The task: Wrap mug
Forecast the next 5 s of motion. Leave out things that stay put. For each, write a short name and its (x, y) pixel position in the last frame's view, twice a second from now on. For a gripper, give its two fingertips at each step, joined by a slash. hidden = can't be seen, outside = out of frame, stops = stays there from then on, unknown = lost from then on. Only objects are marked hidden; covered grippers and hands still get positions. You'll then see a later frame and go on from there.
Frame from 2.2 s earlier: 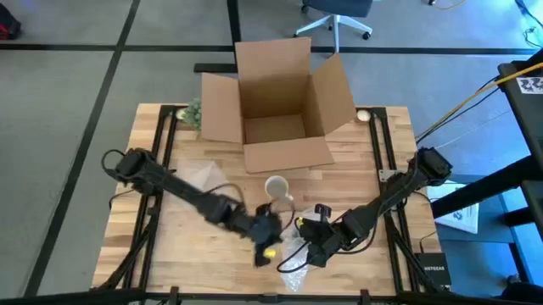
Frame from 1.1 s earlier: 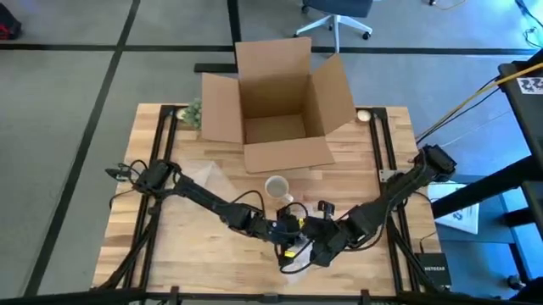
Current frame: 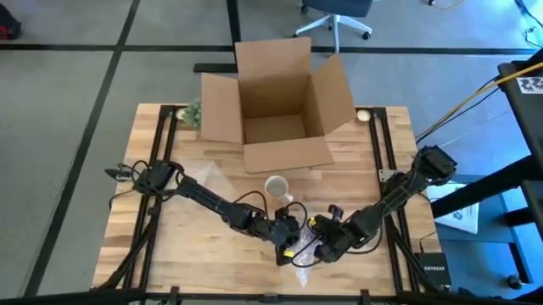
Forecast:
bubble wrap sheet: (301, 247) (301, 252) (300, 256) (299, 259) (295, 259) (292, 260) (293, 258) (294, 254) (294, 253) (293, 255) (291, 257)
left gripper: (300, 234)/(298, 241) (298, 237)/(296, 243) (296, 238)/(294, 245) (296, 240)/(294, 247) (297, 241)/(295, 247) (297, 241)/(295, 247) (293, 237)/(291, 248) (286, 232)/(285, 249) (285, 232)/(284, 251) (293, 240)/(291, 253) (295, 243)/(293, 253)
right gripper: (309, 225)/(307, 230) (297, 227)/(296, 234) (303, 232)/(301, 244) (317, 239)/(312, 254) (300, 240)/(297, 249) (302, 238)/(301, 243) (306, 238)/(304, 242) (301, 239)/(300, 244) (301, 240)/(300, 244) (301, 241)/(300, 246) (295, 242)/(295, 247)

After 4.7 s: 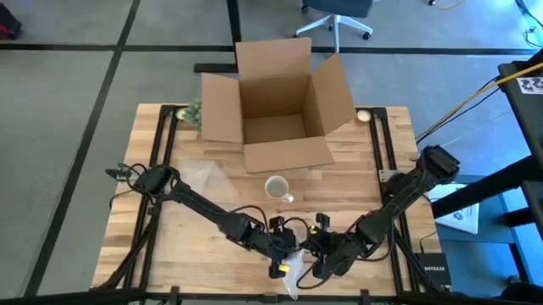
white mug: (292, 250) (291, 250) (290, 251) (287, 251) (285, 252) (284, 252) stops
bubble wrap sheet: (292, 256) (290, 258) (288, 260) (286, 260) (286, 259) (285, 258) (283, 258) stops
left gripper: (296, 242)/(294, 253) (295, 244)/(292, 253) (293, 245)/(291, 253) (287, 245)/(285, 252) (286, 242)/(284, 248) (285, 239)/(283, 245) (282, 240)/(281, 247) (280, 243)/(278, 250) (280, 237)/(278, 249) (262, 230)/(261, 246) (262, 232)/(261, 248)
right gripper: (300, 242)/(300, 247) (292, 242)/(292, 247) (284, 241)/(284, 247) (283, 241)/(283, 247) (289, 240)/(290, 249) (299, 254)/(297, 265) (288, 251)/(286, 260) (278, 244)/(278, 251) (282, 242)/(282, 249) stops

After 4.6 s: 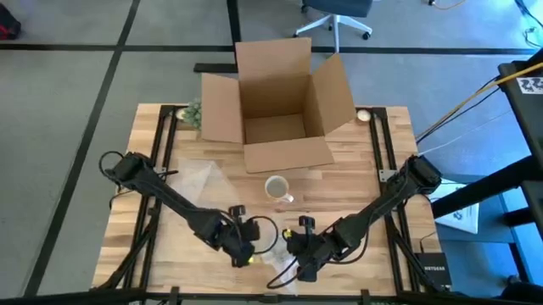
left gripper: (257, 229)/(257, 246) (264, 233)/(262, 248) (270, 237)/(267, 251) (276, 240)/(273, 252) (279, 240)/(277, 249) (279, 241)/(277, 250) (279, 242)/(277, 251) (278, 242)/(276, 251) (278, 242)/(275, 252) (275, 243)/(271, 256) (252, 246)/(254, 263)
right gripper: (284, 240)/(284, 247) (282, 241)/(282, 247) (281, 242)/(281, 248) (279, 242)/(279, 249) (276, 242)/(276, 248) (275, 242)/(275, 249) (273, 245)/(274, 252) (282, 248)/(284, 257) (286, 252)/(288, 262) (281, 256)/(283, 265) (283, 258)/(285, 265)

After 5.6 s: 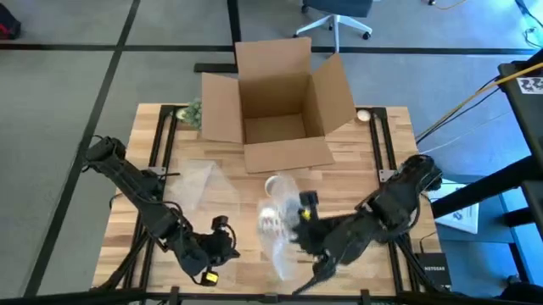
white mug: (273, 221) (272, 168) (271, 115) (271, 124) (274, 131) stops
bubble wrap sheet: (279, 224) (274, 169) (269, 115) (270, 125) (273, 132) stops
left gripper: (237, 251)/(238, 256) (241, 244)/(243, 249) (245, 238)/(247, 241) (246, 236)/(248, 240) (246, 236)/(248, 240) (246, 236)/(248, 240) (246, 235)/(248, 238) (249, 229)/(250, 235) (255, 215)/(256, 228) (267, 199)/(267, 212) (276, 188)/(275, 200)
right gripper: (285, 225)/(286, 233) (278, 166)/(279, 174) (271, 107)/(273, 114) (268, 115)/(269, 121) (270, 124)/(272, 131) (269, 114)/(270, 130) (280, 99)/(278, 122) (308, 130)/(302, 155) (323, 188)/(319, 205) (316, 213)/(312, 229) (310, 233)/(307, 249)

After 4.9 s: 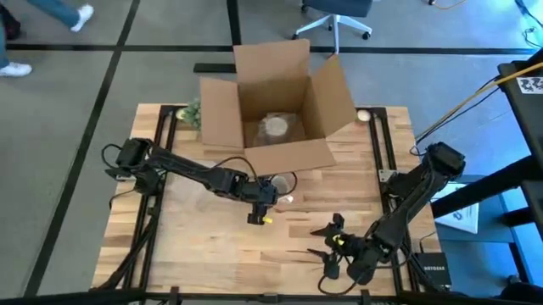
white mug: (277, 189) (270, 193) hidden hidden hidden hidden hidden hidden (214, 226) (218, 225) (221, 223)
bubble wrap sheet: (200, 203) (200, 203) (200, 203) (200, 203) (212, 212) (226, 220) (227, 224) (227, 224) (228, 224) (229, 225) (229, 230)
left gripper: (277, 187)/(276, 200) (274, 193)/(273, 201) (261, 216)/(260, 224) (215, 235)/(216, 242) (218, 241)/(219, 248) (232, 237)/(233, 245) (214, 231)/(216, 238) (214, 221)/(217, 227) (214, 223)/(217, 229) (215, 229)/(218, 235) (226, 215)/(230, 220)
right gripper: (311, 233)/(307, 249) (309, 232)/(306, 249) (306, 231)/(304, 247) (264, 237)/(263, 254) (238, 235)/(240, 251) (249, 232)/(249, 237) (254, 242)/(254, 247) (248, 234)/(248, 239) (248, 228)/(248, 234) (255, 226)/(255, 232) (258, 238)/(258, 244)

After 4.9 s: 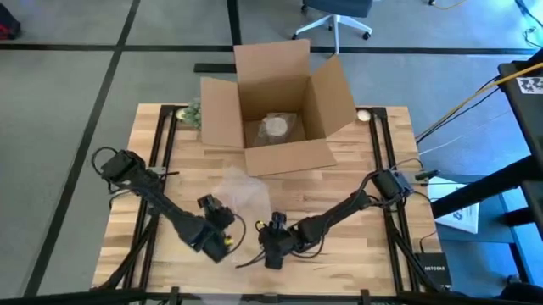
white mug: (221, 224) (223, 220) (220, 227) (217, 234) (213, 234) (210, 226) (213, 225) (214, 224) (214, 224) (213, 225) (210, 227)
bubble wrap sheet: (230, 229) (227, 235) (224, 239) (221, 244) (218, 248) (216, 251) stops
left gripper: (225, 217)/(228, 223) (232, 205)/(237, 211) (222, 217)/(225, 224) (212, 230)/(213, 237) (206, 232)/(207, 239) (203, 224)/(204, 231) (206, 223)/(208, 230) stops
right gripper: (258, 236)/(258, 242) (259, 245)/(259, 251) (258, 227)/(258, 233) (258, 209)/(258, 215) (259, 211)/(258, 217) (255, 226)/(255, 232) (274, 221)/(274, 228) (285, 220)/(284, 229) (276, 224)/(278, 239) (270, 228)/(276, 243) (278, 229)/(282, 241)

